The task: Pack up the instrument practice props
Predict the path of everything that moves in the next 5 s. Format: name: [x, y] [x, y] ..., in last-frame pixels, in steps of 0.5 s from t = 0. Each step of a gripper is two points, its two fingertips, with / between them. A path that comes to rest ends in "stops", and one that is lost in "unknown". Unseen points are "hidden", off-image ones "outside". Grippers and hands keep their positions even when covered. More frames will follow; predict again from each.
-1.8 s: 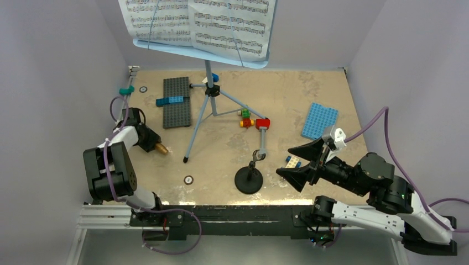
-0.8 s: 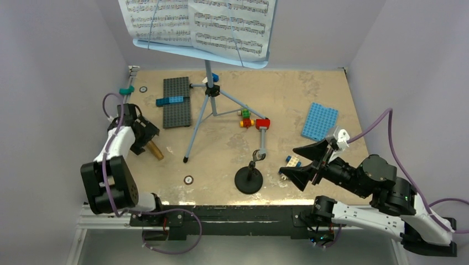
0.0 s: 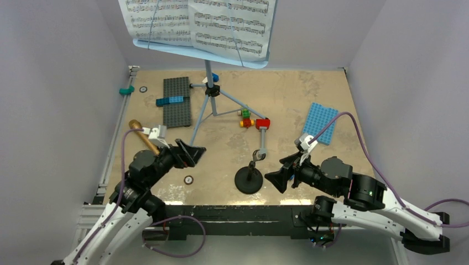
black round-base microphone stand: [250, 174] [250, 174] [250, 174] [250, 174] [248, 174] [233, 167] [216, 161] [180, 155] [155, 135] [149, 116] [147, 112]
robot's left gripper: [190, 148]/[205, 148] [225, 158]/[241, 170] [227, 160]/[241, 174] [242, 164]/[250, 181] [252, 165]/[257, 179] [252, 169]/[253, 172] [215, 154]/[217, 157] [177, 143]/[180, 144] [145, 125]/[148, 124] [140, 103]/[143, 102] [142, 102]/[144, 101]
robot's right gripper: [265, 174]/[279, 160] [272, 172]/[287, 161] [275, 172]/[291, 161] [274, 171]/[291, 160] [273, 171]/[291, 159] [273, 170]/[290, 159] [272, 169]/[289, 157] [269, 168]/[286, 156] [267, 170]/[283, 156] [259, 174]/[274, 159] [254, 173]/[269, 157]

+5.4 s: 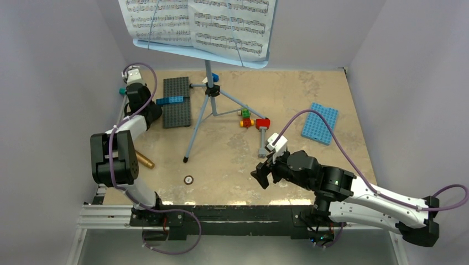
gold microphone: [133, 152] hidden hidden [119, 169] stops
light blue tripod music stand: [205, 62] [205, 62] [205, 62] [205, 62] [205, 62] [205, 62] [205, 62] [208, 63] [215, 65] [221, 70] [223, 73]
sheet music page: [157, 18] [157, 18] [157, 18] [157, 18] [157, 18] [157, 18] [157, 18] [160, 19] [168, 23] [173, 29] [174, 32]
sheet music page: [231, 25] [231, 25] [231, 25] [231, 25] [231, 25] [231, 25] [231, 25] [235, 25] [248, 27] [258, 31] [262, 34]
robot's left gripper: [141, 96]/[144, 96] [142, 103]/[146, 102] [136, 105]/[149, 101] [131, 110]/[148, 102] [164, 117]/[186, 117] [190, 123]/[210, 126] [194, 119]/[207, 122] [201, 122]/[204, 123] [213, 128]/[216, 129] [220, 138]/[222, 140] [221, 142]/[224, 143]
robot's right gripper: [251, 172]/[266, 157] [254, 170]/[269, 155] [256, 169]/[271, 154] [257, 171]/[271, 155] [258, 171]/[273, 156] [260, 174]/[275, 161] [260, 174]/[276, 161] [260, 173]/[276, 161] [261, 171]/[277, 159] [260, 156]/[280, 148] [254, 131]/[273, 123]

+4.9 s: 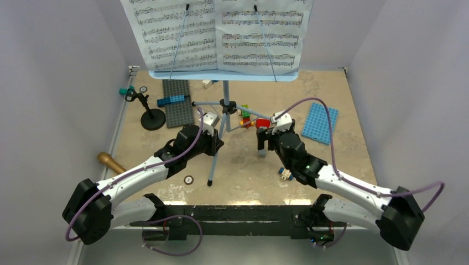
light blue tripod music stand: [223, 72] [223, 73] [226, 74] [233, 76] [237, 78] stops
sheet music page: [174, 31] [174, 32] [177, 33] [184, 34] [187, 36] stops
sheet music page: [262, 34] [262, 34] [266, 35] [275, 38] [279, 42] stops
robot's left gripper: [221, 142]/[224, 143] [221, 142]/[223, 144] [221, 143]/[224, 144] [225, 146]/[227, 147] [225, 151]/[227, 152] [215, 144]/[232, 151] [199, 136]/[217, 137] [216, 137]/[226, 149] [230, 122]/[238, 143] [243, 84]/[252, 104] [241, 80]/[252, 99]
robot's right gripper: [257, 133]/[276, 126] [243, 120]/[258, 110] [247, 111]/[251, 108] [255, 116]/[258, 114] [258, 125]/[260, 123] [256, 138]/[271, 131] [268, 151]/[289, 144] [310, 133]/[326, 127] [315, 112]/[334, 103] [303, 93]/[324, 85] [300, 96]/[315, 90]

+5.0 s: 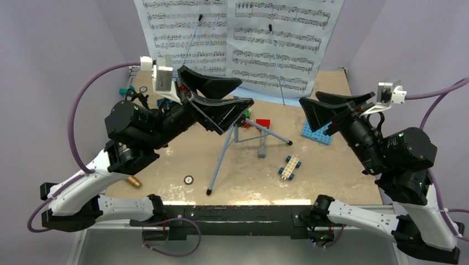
robot's left gripper: [241, 80]/[252, 99] [244, 81]/[256, 99] [252, 82]/[264, 99] [256, 79]/[269, 96] [262, 78]/[275, 95] [267, 77]/[280, 94] [276, 80]/[290, 96] [281, 80]/[295, 95] [285, 81]/[299, 96] [284, 85]/[299, 100] [274, 88]/[287, 104]
robot's right gripper: [300, 96]/[315, 91] [288, 97]/[304, 91] [299, 96]/[317, 90] [290, 95]/[309, 89] [292, 93]/[304, 88] [290, 88]/[296, 85] [293, 87]/[293, 87] [295, 88]/[295, 88] [297, 89]/[297, 89] [300, 89]/[300, 89] [300, 90]/[300, 90]

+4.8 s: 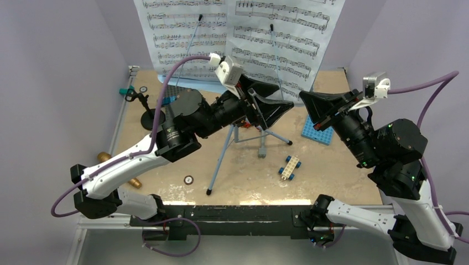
sheet music page: [280, 44] [280, 44] [281, 45] [281, 45] [281, 45] [282, 45] [283, 45] [283, 45] [283, 45] [283, 45] [292, 45]
robot's left gripper: [280, 87]/[293, 103] [251, 81]/[262, 99] [233, 34]/[253, 44] [261, 50]/[279, 60] [267, 50]/[281, 59] [276, 54]/[287, 60] [281, 55]/[286, 58] [283, 55]/[287, 58] [281, 56]/[286, 58] [287, 59]/[287, 59] [279, 61]/[279, 61]

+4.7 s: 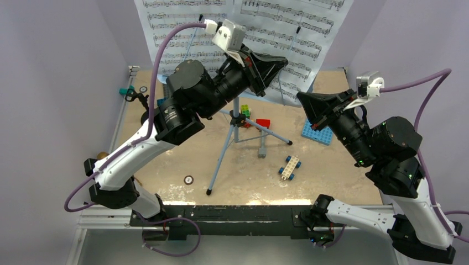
sheet music page: [283, 45] [300, 45] [340, 53] [363, 70] [357, 91] [304, 128] [272, 129] [278, 114] [286, 94] [290, 69] [291, 86]
robot's left gripper: [287, 59]/[287, 59] [276, 62]/[276, 62] [269, 64]/[269, 64] [258, 58]/[258, 58] [256, 65]/[256, 65] [211, 94]/[225, 105] [195, 114]/[207, 121] [194, 118]/[206, 125] [188, 124]/[199, 129] [193, 131]/[205, 134] [198, 133]/[212, 137]
robot's right gripper: [298, 91]/[298, 91] [319, 90]/[319, 90] [347, 108]/[347, 108] [348, 130]/[348, 130] [359, 153]/[359, 153] [320, 165]/[320, 165] [311, 156]/[311, 156] [311, 131]/[311, 131] [321, 109]/[321, 109] [306, 72]/[306, 72] [297, 110]/[297, 110]

